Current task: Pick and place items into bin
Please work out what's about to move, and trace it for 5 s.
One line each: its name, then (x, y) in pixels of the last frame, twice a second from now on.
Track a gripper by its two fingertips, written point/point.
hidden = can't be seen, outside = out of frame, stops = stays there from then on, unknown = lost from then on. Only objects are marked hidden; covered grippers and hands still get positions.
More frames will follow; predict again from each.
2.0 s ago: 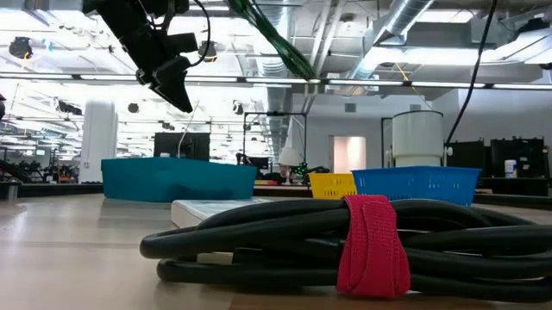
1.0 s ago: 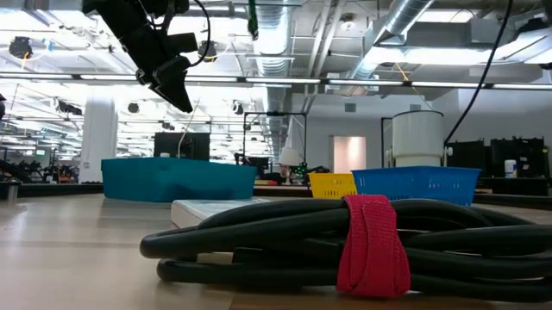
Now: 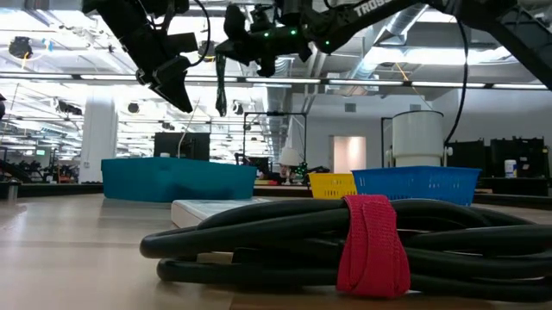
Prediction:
green cable bundle: (221, 83) (212, 117) (205, 145) hidden hidden hidden hidden hidden hidden hidden hidden
robot's right gripper: (217, 46)/(218, 48) (206, 45)/(208, 47) (207, 45)/(209, 48) (240, 5)/(242, 8) outside (344, 63)/(342, 69) (403, 62)/(397, 76) (387, 1)/(376, 37) (397, 6)/(362, 94) (415, 72)/(376, 125) (453, 101)/(401, 141)

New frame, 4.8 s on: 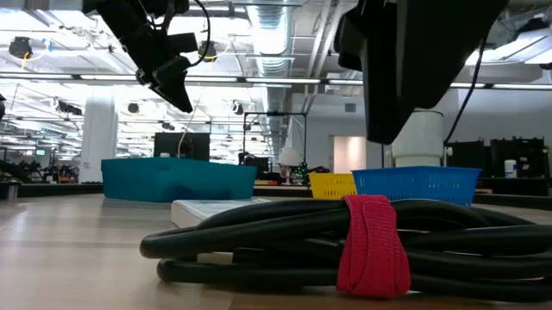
black cable with red strap: (362, 248) (362, 248) (350, 235) (352, 226) (364, 53) (322, 25) (267, 44) (229, 62) (218, 81) (214, 89) (212, 93)
robot's right gripper: (434, 104)/(391, 142) (454, 131)/(400, 162) outside outside outside outside (244, 59)/(246, 59) (229, 75)/(231, 76) (219, 100)/(223, 102) (211, 94)/(216, 96) (211, 95)/(217, 99)

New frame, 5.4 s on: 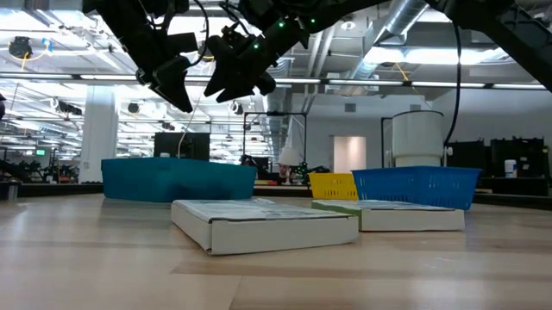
robot's right gripper: (207, 93)/(217, 99) (244, 104)/(252, 102) (292, 74)/(296, 72) (350, 8)/(353, 12) outside outside/(397, 6) (392, 39)/(380, 63) outside/(324, 16) (304, 80)/(298, 93) (275, 119)/(269, 127) (271, 154)/(266, 158)

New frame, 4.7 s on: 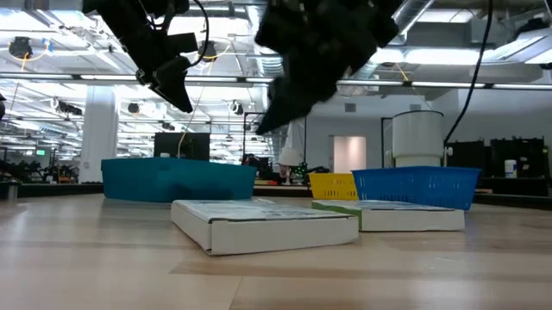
flat white box: (261, 225) (261, 225) (259, 225) (253, 226) (255, 228) (246, 229) (238, 224) (231, 219) (247, 190) (274, 138) (292, 112)
robot's right gripper: (263, 125)/(258, 131) (268, 167)/(260, 172) (275, 184)/(259, 188) (264, 199)/(247, 203) (263, 205)/(244, 210) (253, 214)/(242, 217) (247, 218)/(247, 218) (253, 209)/(253, 209) (255, 143)/(255, 143) (271, 77)/(271, 77) (302, 61)/(302, 61)

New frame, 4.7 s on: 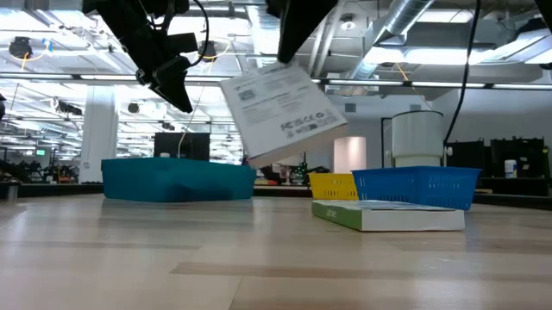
flat white box: (283, 115) (298, 110) (312, 106) (332, 115) (340, 119) (350, 138) (356, 150) (357, 150) hidden hidden hidden
robot's right gripper: (282, 63)/(282, 63) (307, 57)/(307, 57) (312, 73)/(312, 73) (331, 87)/(331, 87) (340, 92)/(340, 92) (349, 113)/(349, 113) (351, 123)/(351, 123) (351, 124)/(351, 123) (354, 123)/(354, 121) (338, 115)/(337, 116) (358, 106)/(354, 105)

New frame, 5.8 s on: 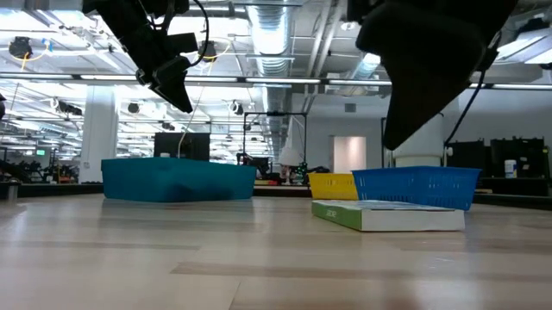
green and white Acer box: (387, 215) (387, 215) (387, 215) (387, 215) (387, 215) (387, 215) (387, 215) (387, 215) (384, 215) (378, 215) (374, 215)
robot's right gripper: (390, 148)/(394, 144) (399, 173)/(402, 169) (434, 29)/(434, 29) (480, 62)/(480, 62) (394, 72)/(397, 85) (370, 133)/(384, 152) (382, 164)/(398, 177) (378, 184)/(395, 195) (384, 197)/(401, 204) (375, 226)/(393, 232) (388, 234)/(389, 234)

